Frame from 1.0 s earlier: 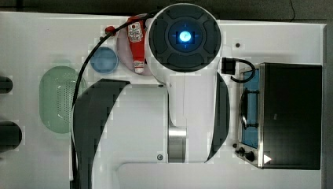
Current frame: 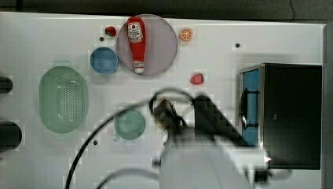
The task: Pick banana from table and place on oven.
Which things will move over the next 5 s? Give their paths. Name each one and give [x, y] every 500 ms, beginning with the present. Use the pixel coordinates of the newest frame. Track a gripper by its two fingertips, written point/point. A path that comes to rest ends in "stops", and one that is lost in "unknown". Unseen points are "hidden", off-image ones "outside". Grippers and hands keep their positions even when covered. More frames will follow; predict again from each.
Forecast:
peeled yellow banana: [165, 114] [165, 114] hidden hidden [165, 114] [168, 110] [171, 103] [188, 108] [223, 113] [267, 117] [311, 120]
gripper: [196, 144]/[171, 112] [181, 125]/[163, 105] [175, 117]/[159, 101] [167, 121]/[151, 107] [163, 125]/[153, 116] [164, 118]/[159, 112] [166, 113]/[158, 106] [177, 130]/[167, 119] [217, 133]/[208, 122] [285, 134]/[277, 126] [316, 139]/[305, 132]

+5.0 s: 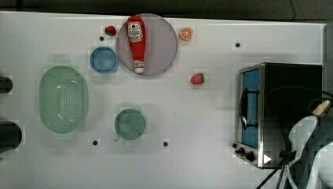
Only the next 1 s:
peeled yellow banana: [315, 120] [304, 115] [286, 111]
gripper: [318, 138]/[307, 131] [324, 129]/[300, 117] [328, 131]/[298, 118]

